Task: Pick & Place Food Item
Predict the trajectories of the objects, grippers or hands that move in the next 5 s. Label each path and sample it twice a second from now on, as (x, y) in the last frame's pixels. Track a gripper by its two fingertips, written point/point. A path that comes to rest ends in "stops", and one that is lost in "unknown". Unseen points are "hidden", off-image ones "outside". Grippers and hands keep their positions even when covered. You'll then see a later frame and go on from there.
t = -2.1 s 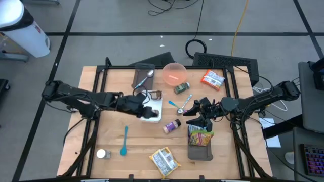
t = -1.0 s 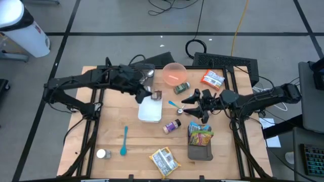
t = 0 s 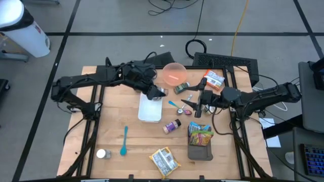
brown spice jar: (160, 94) (156, 94) (152, 95) (153, 96) (154, 97) (154, 97) hidden (150, 101) stops
robot's left gripper: (163, 92)/(165, 95) (155, 92)/(158, 95) (147, 97)/(151, 101) (146, 99)/(150, 103) (145, 98)/(148, 104) (146, 98)/(148, 103) (147, 107)/(149, 113) (147, 104)/(152, 106) (144, 102)/(150, 104) stops
robot's right gripper: (181, 99)/(183, 89) (180, 102)/(182, 92) (180, 103)/(182, 94) (181, 105)/(183, 96) (181, 106)/(183, 98) (181, 106)/(183, 98) (181, 106)/(183, 98) (181, 105)/(183, 97) (181, 107)/(183, 99) stops

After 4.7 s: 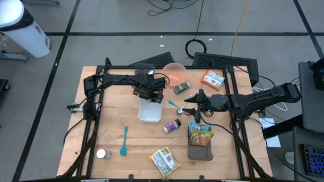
robot's left gripper: (146, 100)/(151, 102) (145, 100)/(151, 103) (145, 101)/(151, 103) (145, 102)/(152, 105) (148, 94)/(155, 98) (153, 92)/(160, 96) (155, 84)/(160, 91) (138, 96)/(143, 102) (141, 108)/(146, 113) (142, 95)/(145, 101) (145, 98)/(146, 103)
robot's right gripper: (182, 109)/(184, 101) (182, 109)/(184, 101) (182, 109)/(184, 101) (182, 109)/(184, 101) (182, 109)/(183, 101) (182, 112)/(183, 105) (183, 114)/(183, 107) (184, 119)/(183, 112) (182, 111)/(184, 104) (181, 94)/(184, 89) (182, 89)/(184, 86)

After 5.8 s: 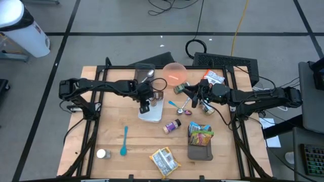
robot's left gripper: (149, 99)/(150, 104) (150, 100)/(150, 105) (153, 101)/(153, 106) (150, 99)/(151, 104) (142, 95)/(143, 100) (123, 104)/(125, 108) (117, 116)/(122, 118) (122, 135)/(127, 136) (122, 145)/(128, 146) (120, 142)/(125, 143) (120, 142)/(126, 143)
robot's right gripper: (182, 90)/(184, 87) (182, 90)/(184, 88) (183, 90)/(184, 88) (183, 90)/(184, 88) (182, 90)/(184, 87) (182, 90)/(183, 88) (180, 95)/(182, 91) (177, 109)/(177, 105) (179, 127)/(178, 122) (179, 127)/(178, 121) (178, 125)/(178, 119)

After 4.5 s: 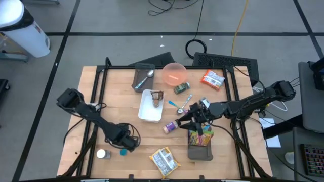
teal silicone spoon: (125, 142) (125, 142) (126, 142) (124, 137) (126, 129) (139, 107) (153, 82) (166, 80) (177, 78) stops
robot's left gripper: (120, 142)/(125, 143) (120, 142)/(126, 143) (122, 145)/(126, 146) (126, 142)/(126, 142) (122, 133)/(123, 134) (143, 109)/(144, 108) (157, 83)/(157, 83) (171, 84)/(171, 84) (180, 81)/(180, 81) stops
robot's right gripper: (179, 127)/(178, 121) (178, 125)/(178, 119) (178, 125)/(178, 119) (178, 125)/(178, 119) (178, 124)/(177, 119) (178, 118)/(177, 112) (177, 105)/(179, 98) (178, 99)/(181, 92) (179, 95)/(183, 88) (181, 92)/(185, 87) (183, 90)/(184, 88)

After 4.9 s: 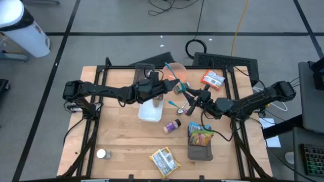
teal silicone spoon: (176, 78) (176, 78) (176, 77) (186, 73) (192, 77) (179, 90) (171, 91) (165, 89) (162, 88) stops
robot's left gripper: (180, 82)/(180, 82) (180, 83)/(180, 83) (181, 84)/(182, 85) (184, 90)/(185, 91) (180, 84)/(180, 86) (159, 79)/(160, 82) (152, 85)/(152, 88) (154, 87)/(154, 90) (161, 84)/(161, 87) (159, 80)/(159, 81) (158, 77)/(161, 84)
robot's right gripper: (182, 90)/(184, 88) (185, 87)/(185, 86) (191, 81)/(191, 81) (199, 76)/(199, 76) (207, 79)/(207, 79) (193, 92)/(193, 92) (176, 90)/(176, 90) (172, 89)/(172, 89) (174, 86)/(174, 86) stops

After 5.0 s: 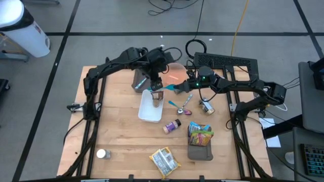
teal silicone spoon: (163, 88) (163, 86) (163, 85) (163, 85) (162, 85) (162, 85) (153, 76) (145, 67) (142, 71) (140, 78) (138, 77)
robot's left gripper: (158, 77)/(161, 84) (164, 80)/(164, 89) (164, 79)/(164, 88) (164, 81)/(164, 86) (164, 83)/(164, 85) (163, 84)/(163, 85) (161, 83)/(161, 84) (148, 70)/(148, 71) (136, 67)/(137, 67) (141, 82)/(141, 82) (140, 77)/(140, 77)
robot's right gripper: (173, 87)/(173, 87) (173, 85)/(173, 85) (173, 84)/(173, 84) (173, 84)/(173, 84) (173, 84)/(173, 84) (172, 84)/(173, 84) (173, 80)/(173, 80) (176, 74)/(176, 74) (175, 77)/(175, 78) (173, 79)/(173, 79) (170, 83)/(171, 82)

